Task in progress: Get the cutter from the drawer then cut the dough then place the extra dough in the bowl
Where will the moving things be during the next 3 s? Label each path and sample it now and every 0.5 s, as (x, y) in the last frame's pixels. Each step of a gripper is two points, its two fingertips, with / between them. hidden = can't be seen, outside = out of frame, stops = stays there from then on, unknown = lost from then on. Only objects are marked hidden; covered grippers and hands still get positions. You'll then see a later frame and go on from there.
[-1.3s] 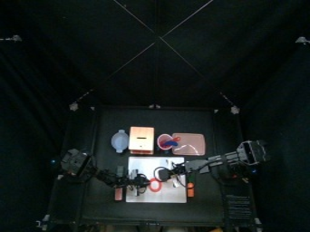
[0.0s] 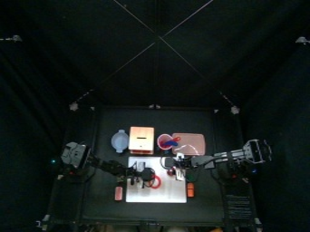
red dough ring: (154, 182) (154, 182) (153, 181) (149, 169) (129, 142) (121, 138) (118, 140)
robot's left gripper: (155, 169)/(154, 178) (155, 170)/(154, 178) (154, 170)/(153, 177) (146, 158)/(146, 166) (122, 132)/(125, 138) (117, 134)/(122, 140) (121, 136)/(126, 145)
robot's right gripper: (170, 176)/(169, 167) (170, 178)/(169, 169) (170, 179)/(169, 169) (170, 179)/(169, 169) (169, 179)/(169, 169) (168, 178)/(167, 169) (163, 176)/(162, 166)

